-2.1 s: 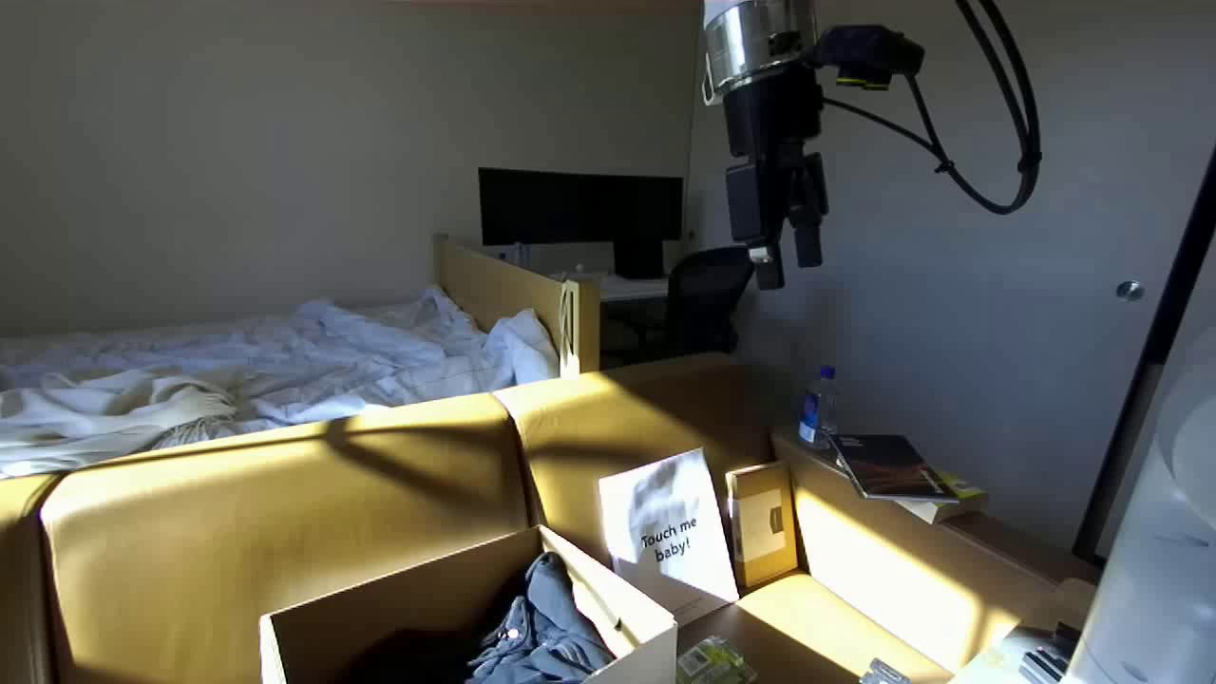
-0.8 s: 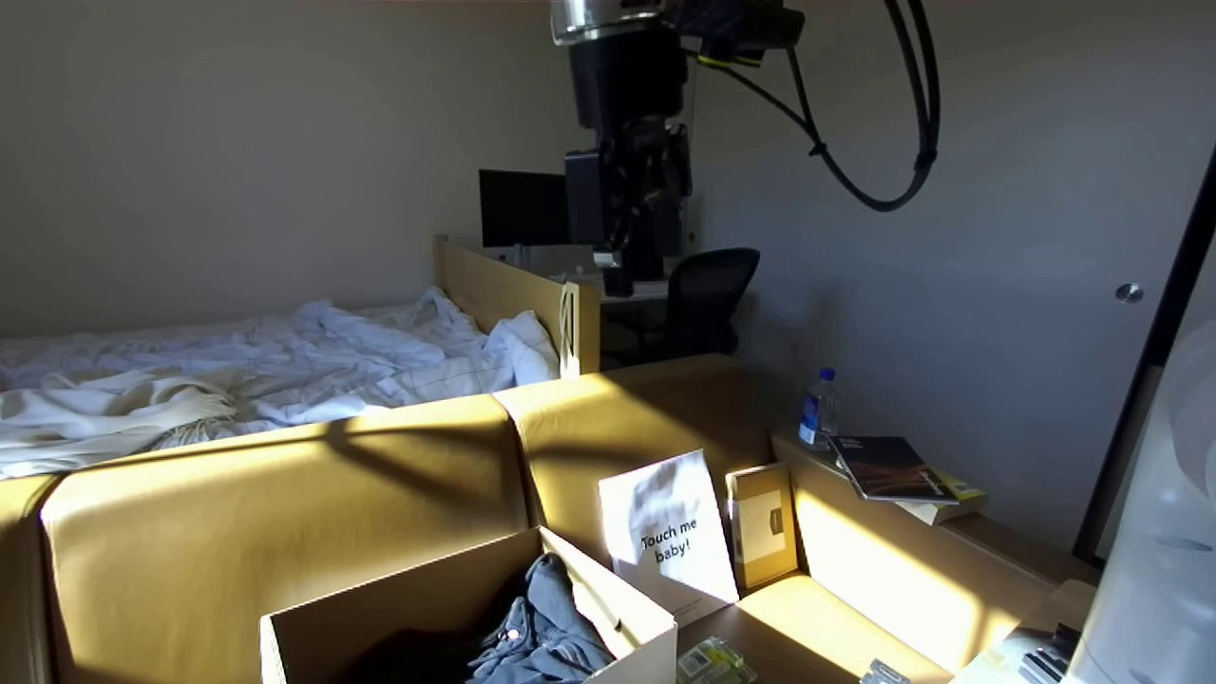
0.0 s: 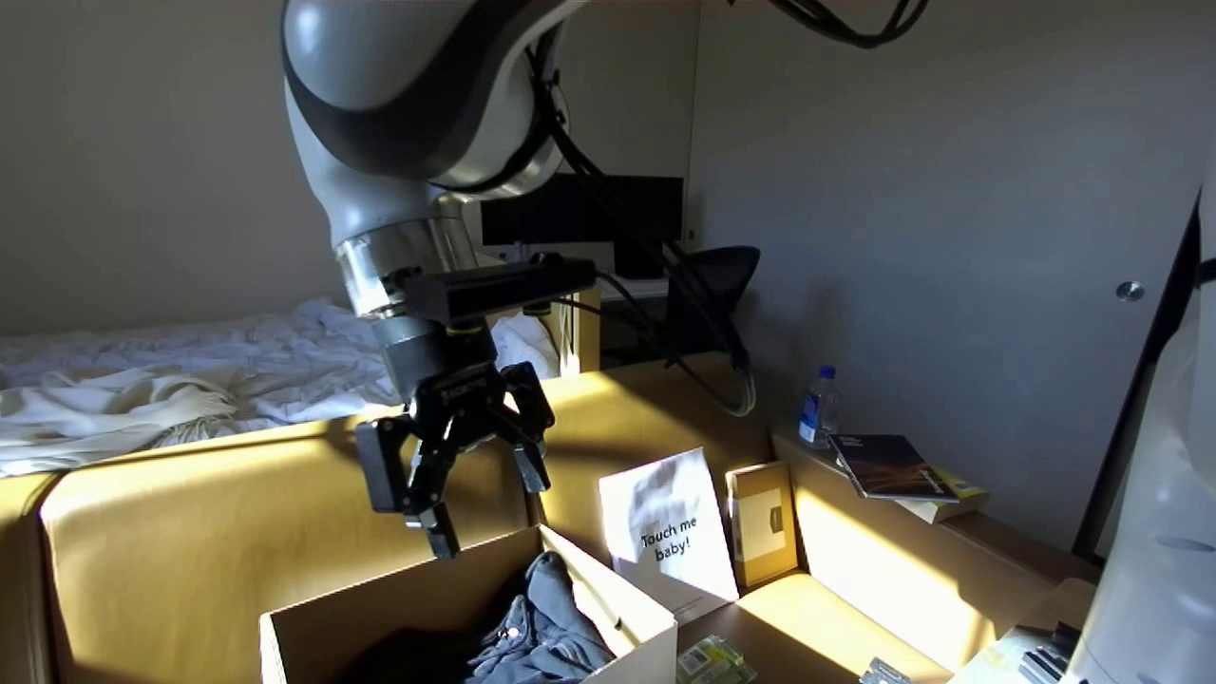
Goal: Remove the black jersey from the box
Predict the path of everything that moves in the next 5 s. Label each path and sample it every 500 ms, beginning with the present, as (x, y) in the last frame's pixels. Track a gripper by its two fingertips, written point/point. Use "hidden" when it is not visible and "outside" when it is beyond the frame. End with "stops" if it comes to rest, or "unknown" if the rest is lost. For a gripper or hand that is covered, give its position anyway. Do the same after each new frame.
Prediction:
black jersey: (498, 655) (498, 655) (498, 655) (498, 655) (498, 655) (499, 656) (501, 657) (505, 657) (495, 656) (438, 637) (405, 577)
gripper: (538, 490)/(455, 551) (534, 539)/(444, 613) (550, 672)/outside outside outside (521, 672)/outside outside outside outside (313, 646)/(297, 651) (336, 430)/(322, 434)

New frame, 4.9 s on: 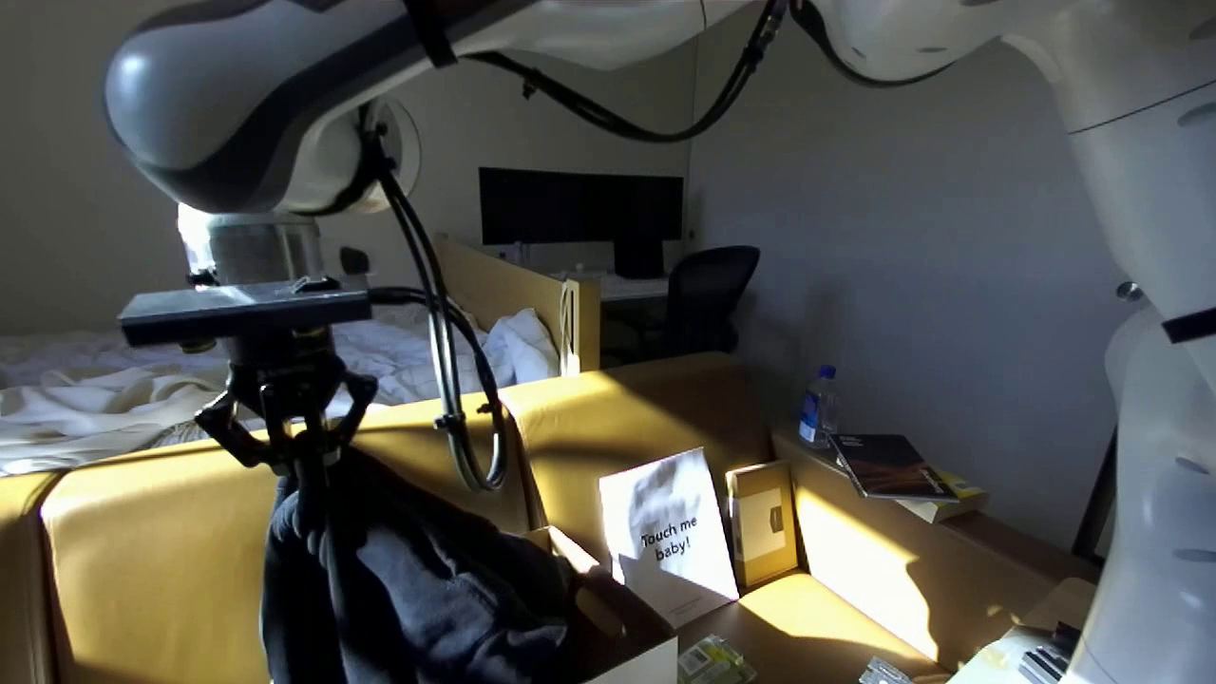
black jersey: (408, 604) (394, 505) (384, 462) (428, 390) (542, 285) (703, 214) (864, 143) (914, 115) (836, 137) (758, 160) (755, 202)
gripper: (327, 487)/(312, 491) (375, 283)/(362, 288) (362, 263)/(349, 268) (426, 140)/(416, 142) (541, 29)/(533, 30) outside outside outside outside outside outside

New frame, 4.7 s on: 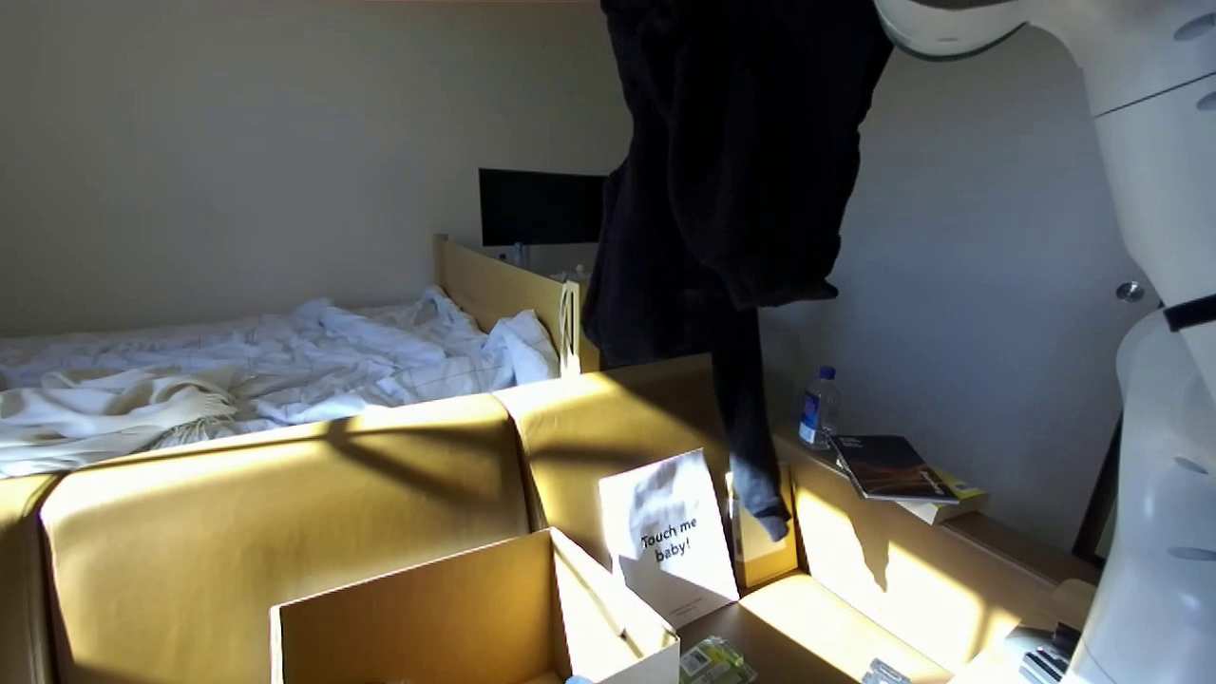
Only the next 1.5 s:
black jersey: (732, 167) (767, 219) (803, 271) (836, 319)

